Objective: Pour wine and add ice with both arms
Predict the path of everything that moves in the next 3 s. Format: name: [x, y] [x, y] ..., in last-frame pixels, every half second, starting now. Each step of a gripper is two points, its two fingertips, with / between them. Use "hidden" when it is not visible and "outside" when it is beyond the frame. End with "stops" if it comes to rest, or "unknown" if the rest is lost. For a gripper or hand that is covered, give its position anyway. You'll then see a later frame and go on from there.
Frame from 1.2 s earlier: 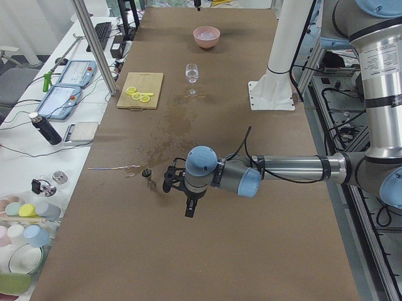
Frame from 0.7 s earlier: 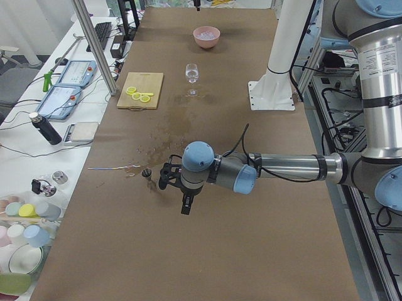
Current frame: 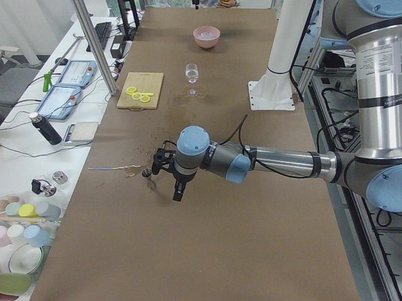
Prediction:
robot's left gripper: [177, 197]/[182, 176] [169, 190]/[175, 169] [167, 189]/[174, 168] stops

